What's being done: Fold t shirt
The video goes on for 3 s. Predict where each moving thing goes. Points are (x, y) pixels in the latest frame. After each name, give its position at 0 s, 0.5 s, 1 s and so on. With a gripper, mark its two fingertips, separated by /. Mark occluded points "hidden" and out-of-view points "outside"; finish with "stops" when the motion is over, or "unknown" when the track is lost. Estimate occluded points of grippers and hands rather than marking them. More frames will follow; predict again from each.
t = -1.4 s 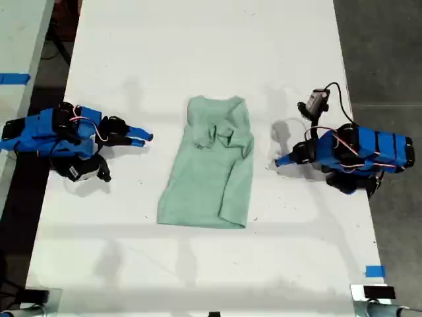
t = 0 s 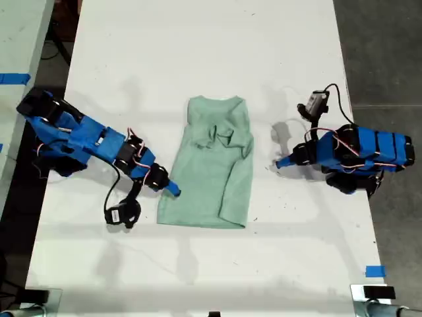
robot's left gripper: (163, 191)/(175, 194) (167, 193)/(172, 194) (167, 194)/(168, 194) (164, 184)/(164, 184) (207, 193)/(217, 193) (165, 181)/(181, 179) (133, 176)/(147, 173)

